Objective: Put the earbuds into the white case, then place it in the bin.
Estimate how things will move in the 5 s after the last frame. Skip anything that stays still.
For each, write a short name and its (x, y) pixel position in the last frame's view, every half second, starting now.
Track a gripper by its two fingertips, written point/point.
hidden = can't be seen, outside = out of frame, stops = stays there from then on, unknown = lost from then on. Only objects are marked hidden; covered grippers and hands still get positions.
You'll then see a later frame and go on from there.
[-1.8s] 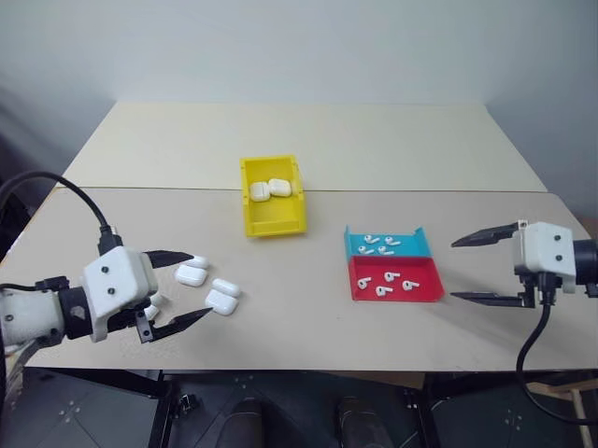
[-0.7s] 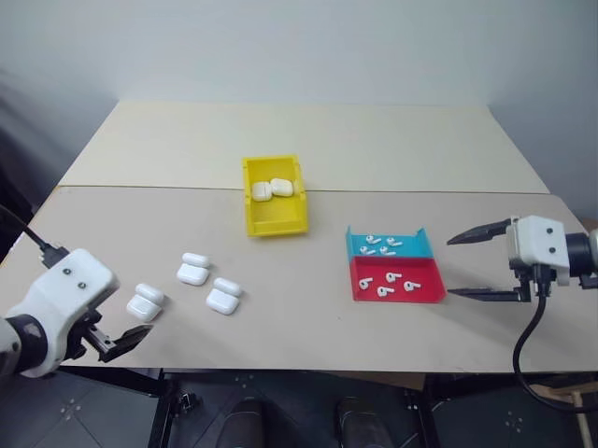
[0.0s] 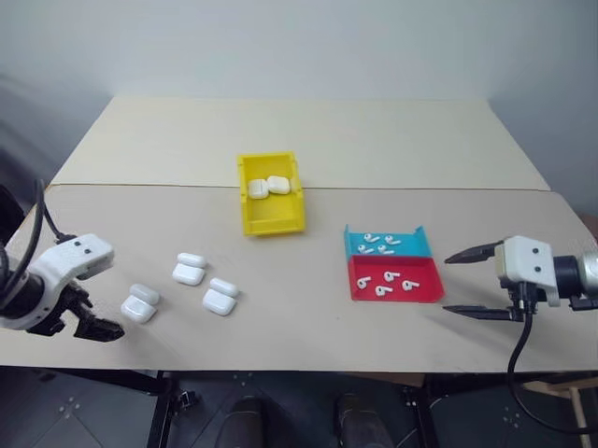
white earbud case: (143, 302) (143, 302) (143, 302) (143, 302) (137, 278) (207, 236) (267, 243) (279, 272) stops
left gripper: (93, 301)/(124, 332) (121, 286)/(150, 315) (126, 289)/(152, 315) (131, 292)/(154, 314) (127, 270)/(152, 294) (198, 226)/(227, 257) (260, 230)/(287, 265) (275, 257)/(298, 294) stops
right gripper: (444, 261)/(442, 308) (444, 259)/(443, 306) (445, 259)/(443, 305) (446, 258)/(444, 304) (458, 251)/(455, 299) (454, 241)/(455, 287) (426, 255)/(431, 286) (403, 273)/(409, 291) stops

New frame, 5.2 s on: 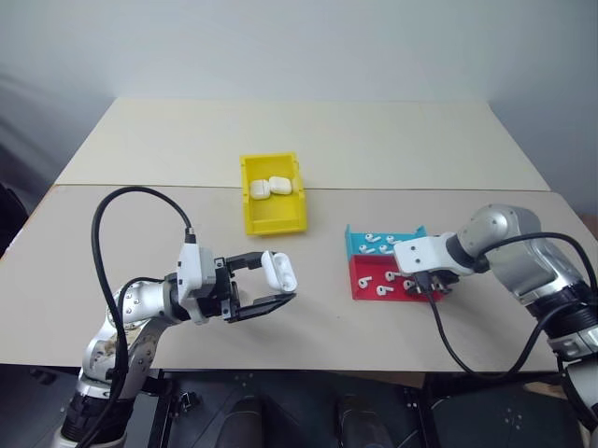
white earbud case: (279, 273) (280, 273) (281, 272) (282, 272) (283, 269) (302, 259) (320, 249) (328, 247) (327, 250) (326, 253) (308, 265)
white earbud: (410, 285) (410, 285) (411, 284) (411, 284) (411, 283) (390, 247) (369, 211) (347, 214) (339, 227) (332, 241) (313, 253)
left gripper: (275, 257)/(297, 294) (276, 257)/(298, 295) (276, 257)/(299, 295) (277, 257)/(299, 294) (278, 254)/(301, 292) (298, 243)/(319, 285) (318, 233)/(337, 277) (326, 230)/(343, 276) (325, 232)/(342, 279) (324, 235)/(341, 283) (308, 246)/(322, 293)
right gripper: (405, 277)/(407, 292) (406, 277)/(408, 292) (407, 278)/(409, 291) (408, 279)/(410, 290) (409, 279)/(410, 288) (386, 241)/(386, 255) (363, 202)/(361, 221) (341, 202)/(339, 223) (335, 212)/(333, 236) (329, 222)/(327, 248) (347, 217)/(348, 243)

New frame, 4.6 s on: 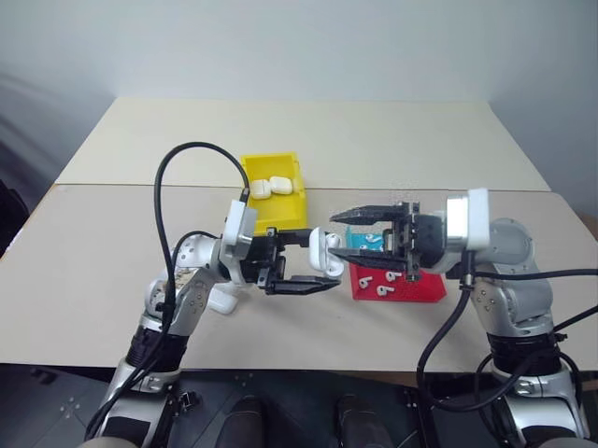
white earbud case: (326, 253) (303, 268) (280, 284) (280, 283) (282, 281) (282, 280) (281, 279) (281, 279) (282, 279) (282, 278) (287, 268)
white earbud: (332, 241) (308, 256) (285, 272) (285, 271) (287, 269) (286, 268) (285, 267) (285, 267) (286, 267) (286, 267) (292, 257)
white earbud: hidden hidden (381, 248) (381, 248) (381, 248) (381, 248) (381, 248) (381, 248) (380, 247) (379, 241) (384, 207)
left gripper: (324, 235)/(341, 283) (304, 249)/(317, 295) (283, 263)/(293, 308) (283, 263)/(294, 307) (284, 261)/(295, 304) (284, 260)/(295, 302) (283, 259)/(294, 301) (283, 259)/(294, 301) (284, 260)/(295, 302) (284, 259)/(296, 301) (287, 248)/(302, 292)
right gripper: (329, 219)/(327, 250) (352, 217)/(353, 241) (375, 214)/(378, 231) (377, 222)/(382, 238) (373, 233)/(377, 249) (376, 237)/(379, 250) (376, 238)/(379, 251) (376, 239)/(378, 251) (376, 241)/(378, 251) (376, 237)/(378, 245) (381, 204)/(382, 214)

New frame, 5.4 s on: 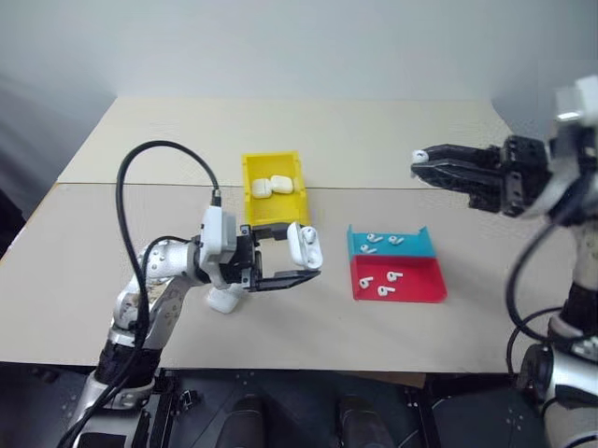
white earbud case: (305, 246) (326, 243) (332, 242) (334, 242) (335, 244) (335, 244) (336, 243) (338, 240) (346, 239) stops
white earbud: (309, 235) (332, 232) (338, 231) (339, 230) (340, 232) (341, 232) (340, 232) (342, 229) hidden hidden hidden
white earbud: (420, 158) (380, 203) (350, 233) (344, 242) (344, 245) (344, 248) (343, 252) (345, 249) (353, 249) (352, 254) hidden
left gripper: (302, 228)/(320, 272) (324, 225)/(341, 271) (330, 224)/(347, 270) (332, 222)/(349, 269) (333, 224)/(350, 271) (334, 225)/(350, 272) (334, 224)/(349, 271) (335, 222)/(351, 266) (341, 219)/(360, 264) (341, 224)/(359, 269) (340, 223)/(354, 267)
right gripper: (416, 152)/(410, 168) (377, 197)/(371, 213) (348, 226)/(342, 242) (343, 235)/(336, 252) (343, 237)/(336, 254) (342, 239)/(334, 259) (341, 234)/(329, 261) (350, 195)/(345, 215) (324, 219)/(322, 227) (327, 236)/(326, 241) (350, 240)/(349, 244)

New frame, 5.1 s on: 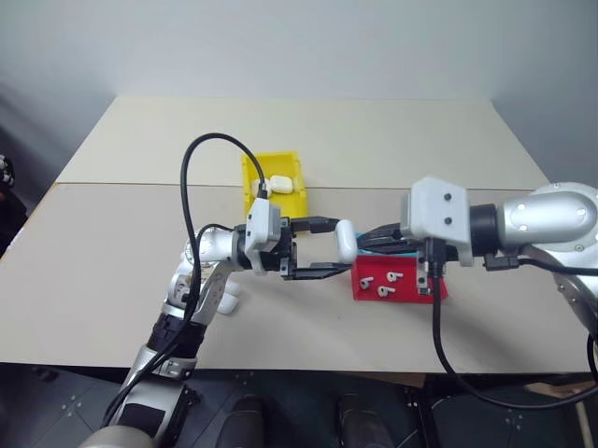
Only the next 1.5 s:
white earbud case: (346, 242) (318, 203) (274, 166) (272, 194)
left gripper: (340, 222)/(353, 266) (309, 191)/(327, 221) (261, 156)/(292, 163) (259, 172)/(298, 173)
right gripper: (355, 240)/(354, 245) (374, 212)/(373, 216) (369, 227)/(367, 231) (368, 227)/(366, 231)

